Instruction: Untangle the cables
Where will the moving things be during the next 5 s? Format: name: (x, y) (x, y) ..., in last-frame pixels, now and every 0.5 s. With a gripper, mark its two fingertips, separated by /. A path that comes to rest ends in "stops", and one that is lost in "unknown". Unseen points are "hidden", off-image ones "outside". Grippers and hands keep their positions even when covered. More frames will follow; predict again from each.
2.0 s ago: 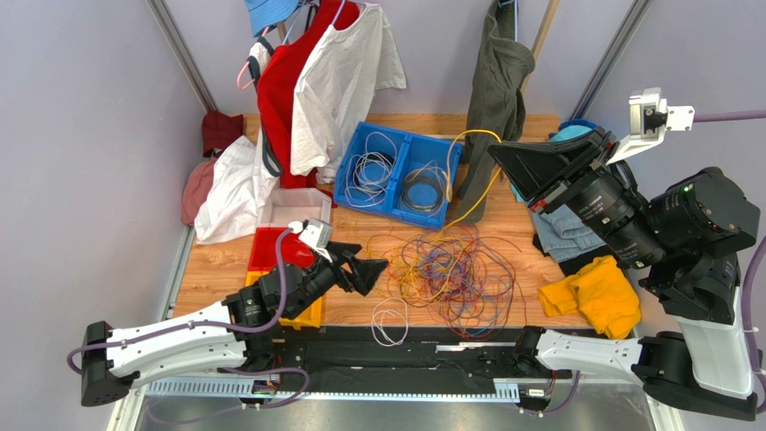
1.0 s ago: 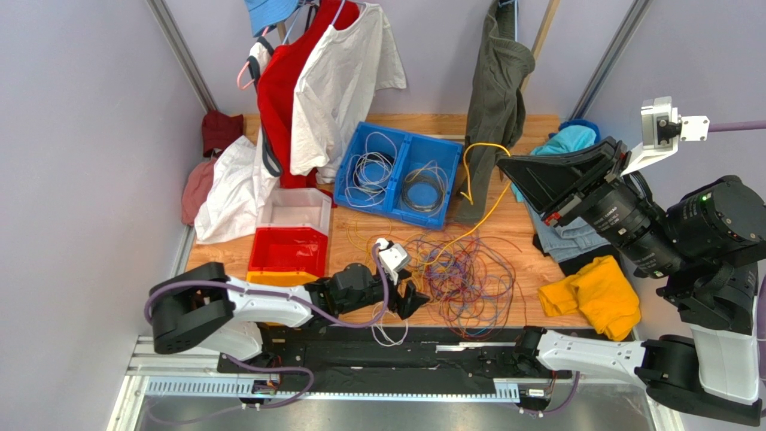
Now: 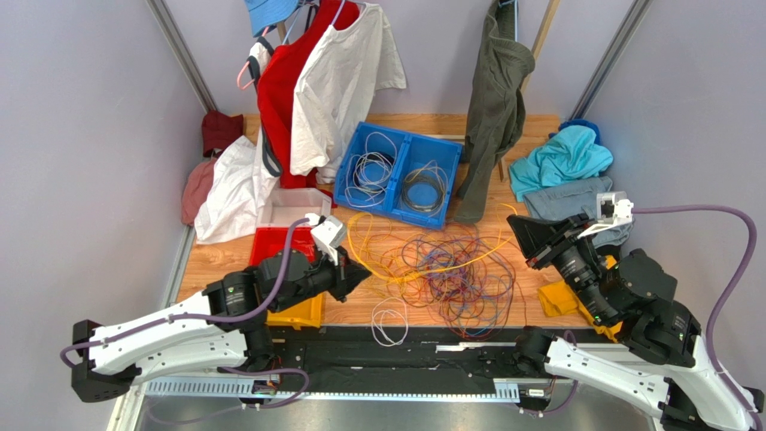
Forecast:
thick yellow cable: (421, 250) (412, 276) (400, 270) (399, 239) (400, 236) (398, 237) (389, 249) (334, 233) (296, 232) (293, 238) (323, 249)
robot's left gripper: (372, 271)/(372, 271) (354, 273)/(354, 273) (377, 202)/(377, 202) (402, 191)/(402, 191) (404, 193)/(404, 193) (401, 200)/(401, 200) (370, 235)/(370, 235) (313, 226)/(313, 226) (282, 230)/(282, 230) (291, 244)/(291, 244) (323, 245)/(323, 245)
robot's right gripper: (510, 216)/(510, 216) (466, 241)/(487, 236) (424, 265)/(439, 252) (411, 273)/(421, 251) (383, 269)/(396, 251) (371, 251)/(374, 248) (399, 213)/(399, 213) (336, 208)/(336, 208) (278, 183)/(278, 183) (282, 215)/(282, 215) (333, 235)/(333, 235)

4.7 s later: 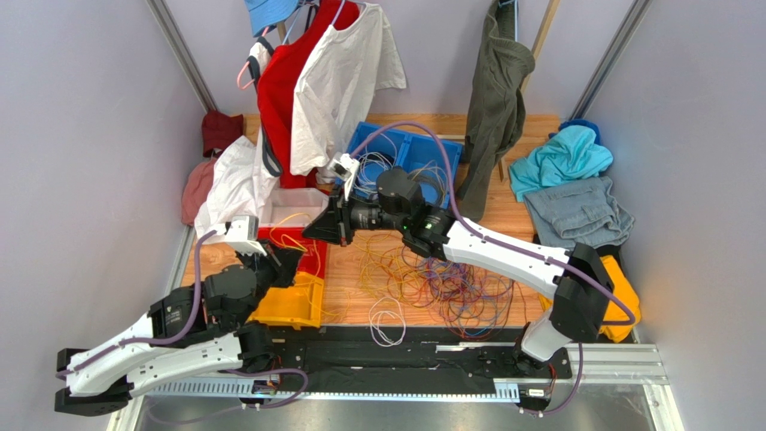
thick yellow cable: (298, 243) (347, 255) (361, 261) (370, 262) (372, 262) (379, 232) (388, 189) (390, 187) (394, 187) (405, 194) (394, 230)
robot's left gripper: (303, 248)/(303, 248) (337, 239)/(337, 239) (354, 225)/(354, 225) (367, 224)/(367, 224) (371, 223)/(371, 223) (289, 239)/(316, 236) (370, 262)/(395, 278) (391, 264)/(409, 291) (393, 266)/(414, 289) (401, 268)/(401, 268) (360, 230)/(360, 230)
robot's right gripper: (303, 230)/(303, 230) (344, 246)/(344, 246) (350, 257)/(352, 248) (344, 260)/(347, 249) (344, 251)/(344, 251) (397, 209)/(397, 209) (401, 192)/(401, 192) (402, 187)/(402, 187) (405, 185)/(405, 185) (414, 185)/(414, 185) (426, 222)/(426, 222)

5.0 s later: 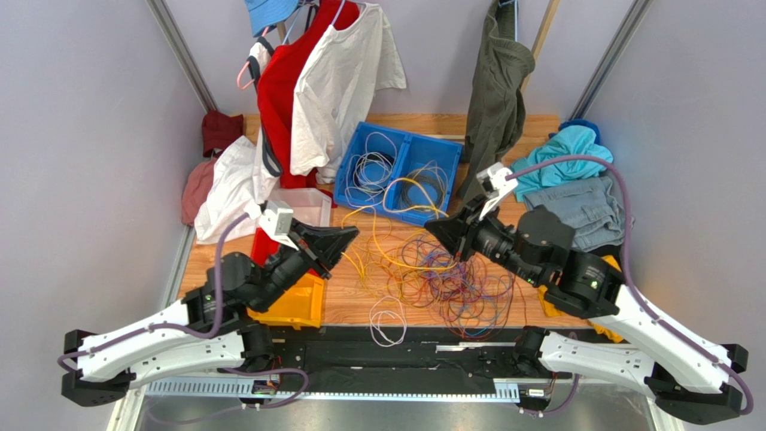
thick yellow cable: (395, 230) (377, 243) (376, 246) (376, 248) (380, 276) (385, 285) (397, 296) (387, 281) (373, 246) (373, 227) (381, 220)
robot's left gripper: (360, 230)/(360, 230) (356, 243)/(356, 243) (371, 253)/(371, 253) (359, 251)/(359, 251) (366, 259)/(366, 259) (373, 262)/(373, 262) (363, 254)/(363, 254) (360, 250)/(360, 250) (335, 165)/(335, 165) (354, 166)/(354, 166) (375, 156)/(375, 156)
robot's right gripper: (426, 222)/(426, 222) (382, 236)/(382, 236) (369, 236)/(369, 236) (380, 240)/(380, 240) (377, 239)/(380, 235) (372, 238)/(372, 238) (396, 254)/(396, 254) (416, 301)/(428, 293) (420, 295)/(433, 285) (400, 301)/(414, 286) (387, 278)/(404, 263)

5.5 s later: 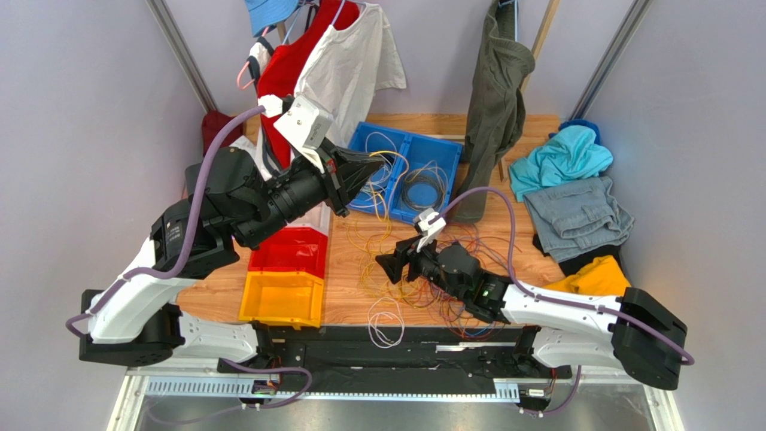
thick yellow cable: (388, 221) (396, 211) (432, 212) (397, 217) (390, 209) (413, 171) (439, 158) (432, 177) (423, 190) stops
robot's left gripper: (383, 160)/(383, 160) (368, 183)/(368, 183) (319, 253)/(342, 258) (309, 266)/(336, 269) (331, 286)/(352, 290) (336, 289)/(356, 294) stops
robot's right gripper: (377, 256)/(396, 243) (392, 232)/(392, 232) (433, 136)/(433, 136) (399, 132)/(399, 132) (389, 116)/(389, 116) (423, 68)/(423, 68) (455, 40)/(455, 40) (431, 90)/(431, 90) (430, 145)/(430, 145) (420, 150)/(453, 149) (378, 183)/(406, 178)

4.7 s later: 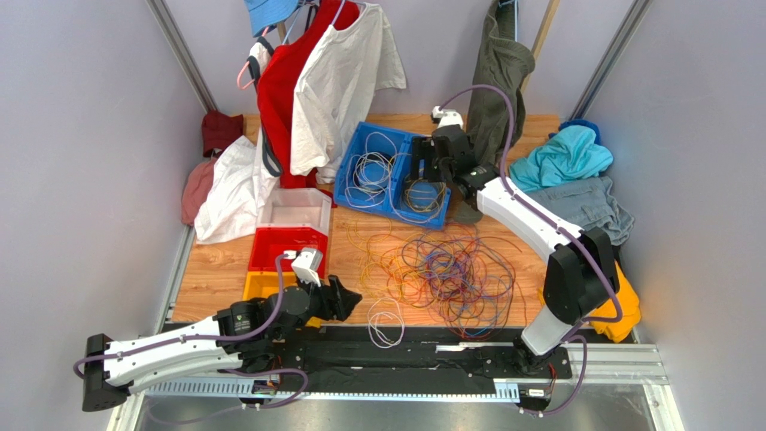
thin yellow cable: (393, 266) (393, 266) (393, 266) (393, 266) (393, 266) (393, 266) (393, 266) (393, 266) (393, 266) (407, 205) (411, 227)
robot's left gripper: (339, 290)/(360, 295) (339, 292)/(361, 297) (339, 291)/(360, 295) (339, 291)/(360, 295) (338, 290)/(360, 295) (339, 290)/(361, 294) (336, 285)/(359, 290) (334, 281)/(361, 286) (331, 280)/(357, 283) (326, 271)/(352, 275) (341, 251)/(367, 262)
robot's right gripper: (412, 166)/(439, 164) (376, 195)/(402, 189) (392, 196)/(395, 195) (402, 187)/(402, 187) (431, 159)/(431, 159) (421, 179)/(437, 178) (416, 161)/(451, 160) (396, 269)/(412, 262) (385, 270)/(398, 264) (409, 193)/(409, 193) (431, 218)/(431, 218)

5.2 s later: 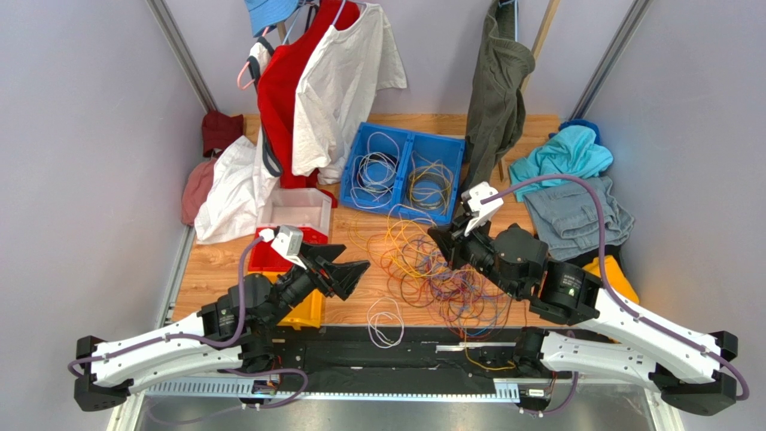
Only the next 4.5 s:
thin yellow cable: (412, 244) (412, 249) (408, 250) (396, 247) (360, 217) (382, 216) (416, 164) (432, 141) (434, 145) (429, 172)
robot's left gripper: (346, 246)/(369, 261) (372, 250)/(392, 268) (383, 250)/(397, 264) (364, 229)/(364, 229) (341, 191)/(341, 191) (352, 183)/(352, 183) (396, 144)/(396, 144) (420, 96)/(420, 96) (429, 87)/(429, 87) (417, 131)/(417, 131)
robot's right gripper: (430, 229)/(430, 229) (429, 236)/(429, 236) (426, 238)/(426, 238) (428, 245)/(449, 234) (413, 260)/(433, 246) (412, 260)/(433, 244) (447, 264)/(468, 252) (455, 265)/(476, 255) (465, 264)/(486, 254) (466, 263)/(487, 255)

